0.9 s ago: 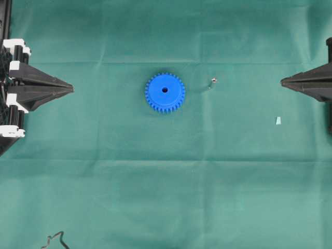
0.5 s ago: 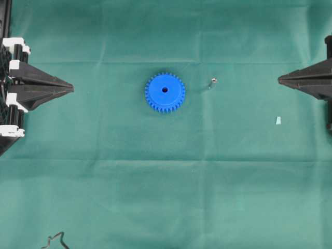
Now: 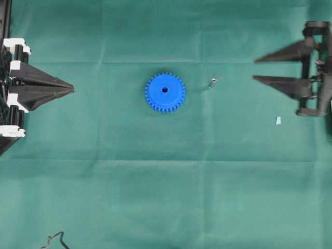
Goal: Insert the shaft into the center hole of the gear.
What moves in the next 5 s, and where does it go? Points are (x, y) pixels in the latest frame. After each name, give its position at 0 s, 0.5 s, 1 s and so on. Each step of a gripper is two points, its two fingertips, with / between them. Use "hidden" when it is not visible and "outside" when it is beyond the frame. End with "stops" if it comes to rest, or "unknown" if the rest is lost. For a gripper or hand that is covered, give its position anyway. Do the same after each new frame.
small metal shaft: (213, 82) (213, 82) (213, 82) (213, 82) (212, 80) (213, 75) (206, 75) (175, 81) (167, 81) (163, 85) (164, 85)
right gripper: (254, 62)/(253, 77) (219, 58)/(216, 87) (214, 65)/(210, 90) (214, 69)/(210, 89) (213, 75)/(211, 83) (214, 71)/(213, 78) (207, 71)/(206, 78) (175, 77)/(174, 85) (168, 77)/(166, 85) (164, 81)/(163, 88) (165, 81)/(163, 89)

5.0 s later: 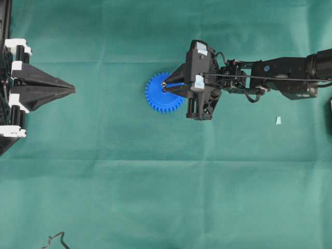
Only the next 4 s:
right gripper: (165, 81)/(163, 89) (164, 80)/(162, 88) (165, 84)/(164, 91) (165, 85)/(164, 91) (167, 75)/(164, 97) (165, 70)/(162, 97) (165, 63)/(163, 92) (197, 51)/(195, 83) (249, 48)/(247, 82)

